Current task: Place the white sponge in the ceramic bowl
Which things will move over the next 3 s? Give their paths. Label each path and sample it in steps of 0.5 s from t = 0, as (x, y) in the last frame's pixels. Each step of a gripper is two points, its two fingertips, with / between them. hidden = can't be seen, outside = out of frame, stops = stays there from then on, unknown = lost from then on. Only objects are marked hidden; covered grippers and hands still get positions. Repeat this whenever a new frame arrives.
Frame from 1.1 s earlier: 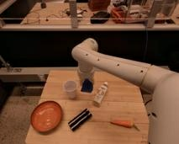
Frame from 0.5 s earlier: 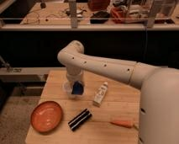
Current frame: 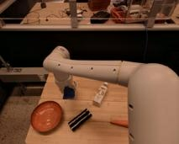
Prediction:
blue and white sponge: (69, 93) (62, 96) (57, 99) (54, 101) (52, 102) (51, 103) (50, 104)
robot's right gripper: (68, 91)/(66, 91) (58, 94)/(57, 95) (55, 97)/(54, 97) (52, 98)/(51, 99) (49, 100)/(48, 101) (48, 101)/(47, 102) (49, 101)/(45, 103)

